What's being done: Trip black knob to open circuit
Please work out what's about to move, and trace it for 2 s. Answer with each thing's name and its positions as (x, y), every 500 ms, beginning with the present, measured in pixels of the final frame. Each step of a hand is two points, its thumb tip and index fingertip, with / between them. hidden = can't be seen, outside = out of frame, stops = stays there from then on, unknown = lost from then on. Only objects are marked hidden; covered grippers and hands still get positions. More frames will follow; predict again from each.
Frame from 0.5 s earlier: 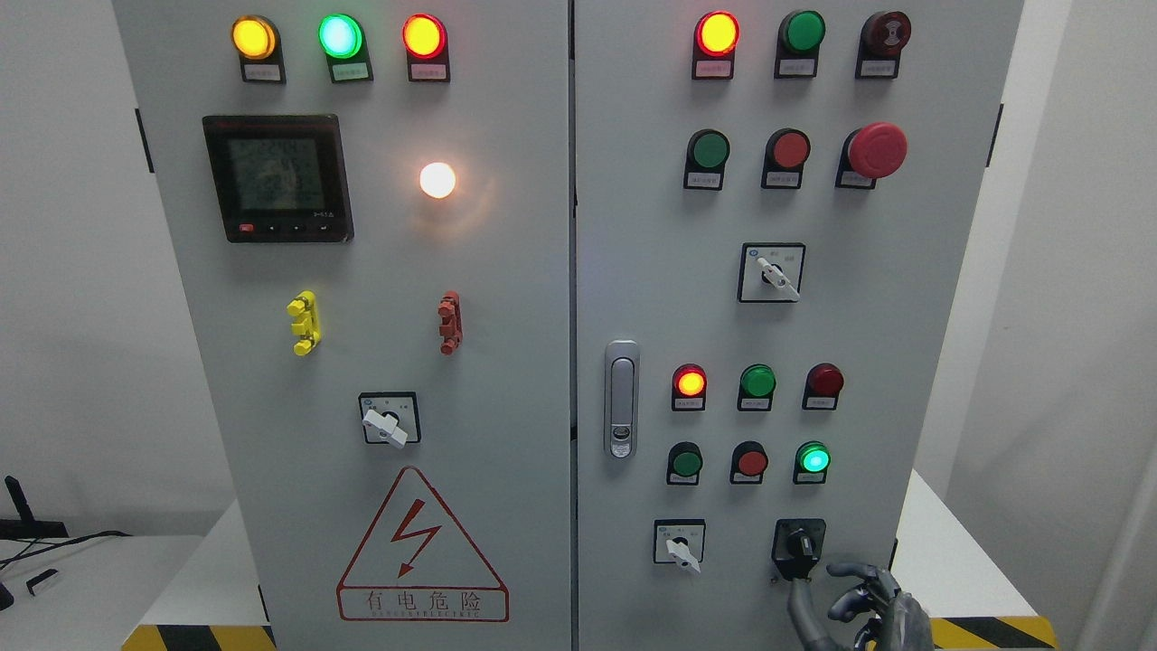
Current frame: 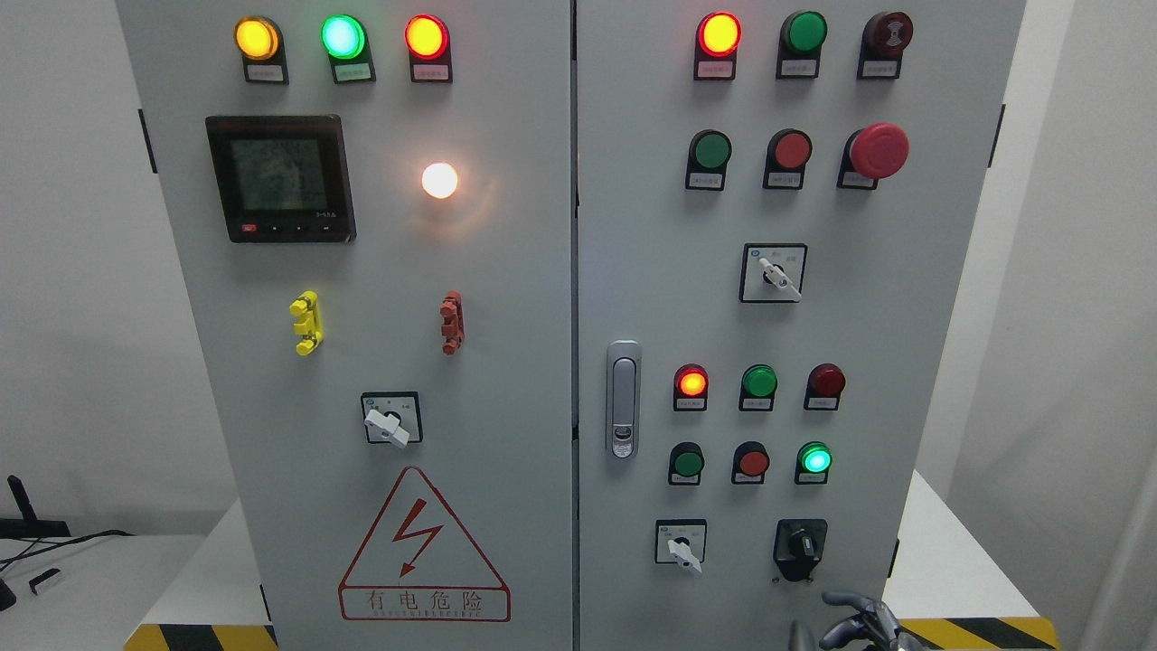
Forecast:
robot hand: (795, 624)/(823, 599) (799, 649)/(824, 624) outside outside outside

